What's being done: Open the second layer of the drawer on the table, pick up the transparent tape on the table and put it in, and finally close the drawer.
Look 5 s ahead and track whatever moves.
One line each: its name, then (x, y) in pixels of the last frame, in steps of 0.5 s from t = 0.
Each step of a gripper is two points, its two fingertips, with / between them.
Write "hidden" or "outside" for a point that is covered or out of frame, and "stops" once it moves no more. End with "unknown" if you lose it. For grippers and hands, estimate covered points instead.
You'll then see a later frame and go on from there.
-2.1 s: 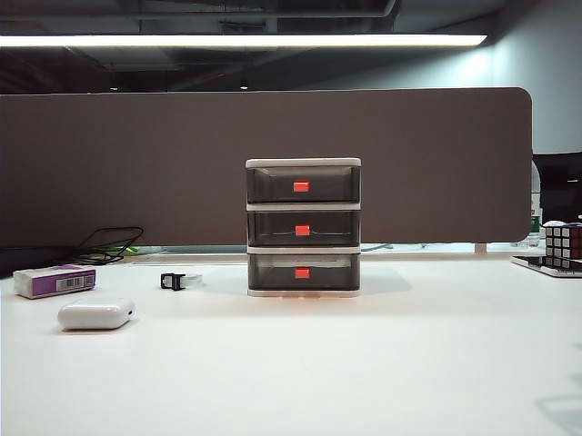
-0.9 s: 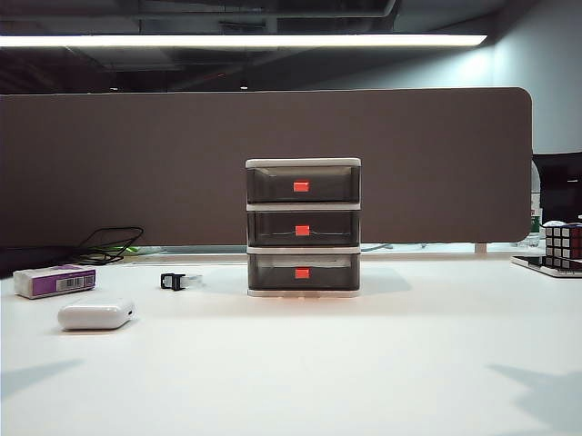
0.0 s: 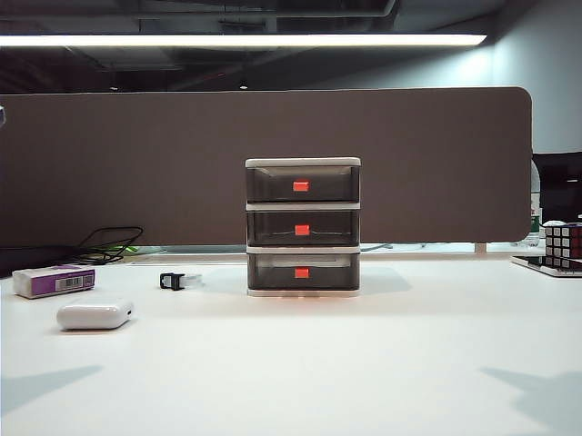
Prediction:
robot's left gripper: outside/(1, 120) (25, 106)/(29, 90) (47, 97)/(54, 79) (88, 99)/(98, 83) (162, 141)/(189, 115) (256, 147)/(280, 125) (252, 189)/(286, 177) (268, 253)/(322, 247) (294, 218)/(348, 203) (258, 242)/(319, 234) (277, 234)/(336, 226)
robot's right gripper: outside outside (578, 72)/(578, 72) (557, 66)/(557, 66) (565, 56)/(565, 56) (511, 79)/(511, 79) (386, 103)/(386, 103) (340, 101)/(340, 101) (334, 99)/(334, 99) (332, 100)/(332, 100) (319, 135)/(319, 135)

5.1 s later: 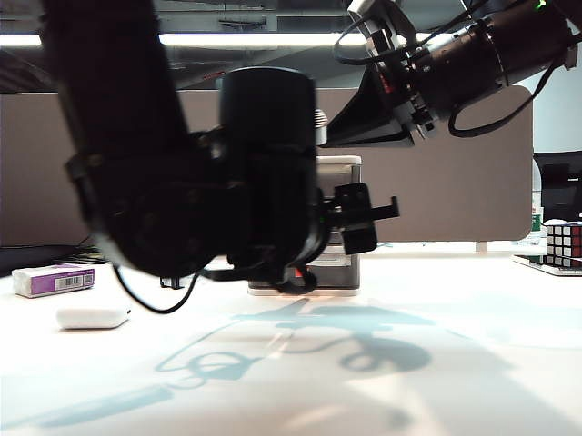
robot's left gripper: (282, 233)/(340, 225) (273, 237)/(330, 232) (264, 243)/(318, 237) (274, 245)/(317, 239) (275, 232)/(318, 226) (282, 231)/(320, 226) (279, 229)/(313, 224) (279, 230)/(308, 227) (290, 230)/(310, 228) (298, 230)/(302, 229) (298, 230)/(303, 229)

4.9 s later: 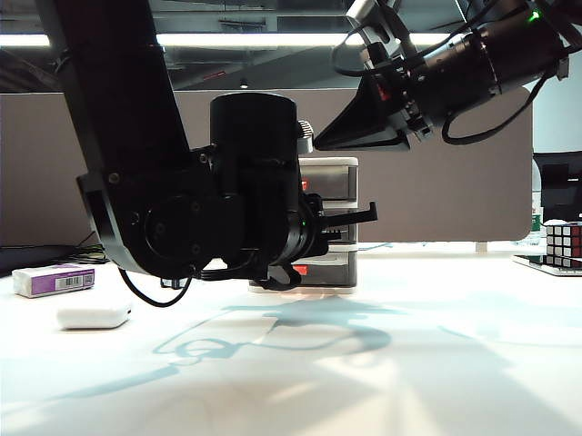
second translucent drawer with red handle: (302, 227) (309, 228) (315, 229) stops
three-tier plastic drawer cabinet: (302, 225) (309, 226) (315, 227) stops
robot's left gripper: (298, 230)/(302, 229) (310, 231)/(315, 231) (316, 232)/(320, 232) (302, 238)/(307, 238) (312, 231)/(318, 230) (274, 249)/(322, 243) (113, 209)/(155, 204) (105, 215)/(128, 204) (136, 242)/(176, 233) (148, 271)/(184, 274) (156, 281)/(191, 288)
robot's right gripper: (315, 137)/(315, 137) (310, 166)/(310, 166) (304, 161)/(304, 161) (301, 172)/(301, 172) (302, 166)/(302, 166) (303, 167)/(303, 167) (302, 171)/(302, 171) (302, 172)/(302, 172) stops

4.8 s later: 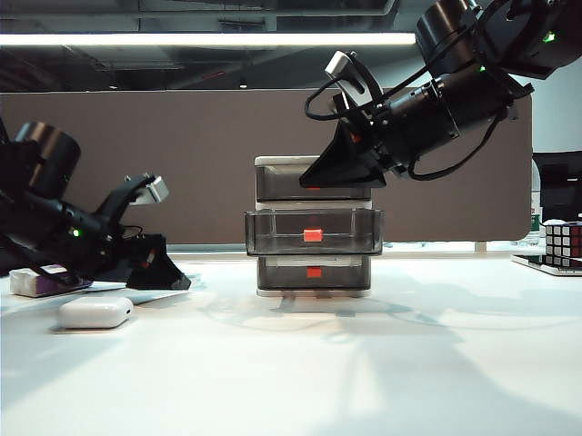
transparent tape with black dispenser: (181, 282) hidden hidden hidden (171, 263) (184, 191) (236, 158) (284, 174) (297, 189) (298, 204) (292, 242)
robot's left gripper: (152, 280)/(187, 287) (166, 280)/(200, 288) (176, 279)/(211, 287) (182, 283)/(200, 287) (169, 272)/(187, 276) (176, 185)/(193, 184) (238, 169)/(256, 166) (287, 176)/(306, 175) (307, 187)/(327, 186) (298, 185)/(334, 185) (292, 164)/(296, 164)
robot's right gripper: (300, 176)/(300, 176) (300, 176)/(300, 176) (300, 176)/(300, 176) (300, 176)/(300, 176) (301, 178)/(301, 178) (300, 178)/(300, 178) (302, 150)/(302, 150) (311, 114)/(311, 114) (311, 115)/(311, 115) (312, 118)/(312, 118) (311, 107)/(311, 107)

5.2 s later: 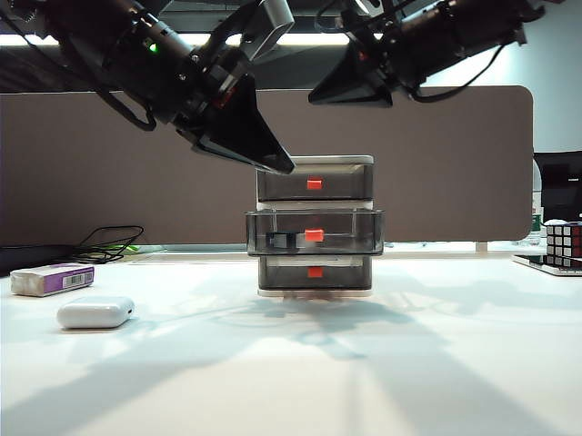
robot's left gripper: (289, 170)/(291, 169) (292, 242)/(293, 242) (299, 240)/(300, 241) (298, 214)/(300, 215) (291, 230)/(293, 231) (179, 118)/(181, 118) outside outside outside outside outside
robot's right gripper: (310, 93)/(310, 93) (297, 118)/(297, 118) (298, 150)/(298, 150) (299, 153)/(299, 153) (300, 154)/(300, 154) (324, 63)/(324, 63) (444, 113)/(444, 113) (505, 203)/(505, 203) (548, 219)/(548, 219) outside outside

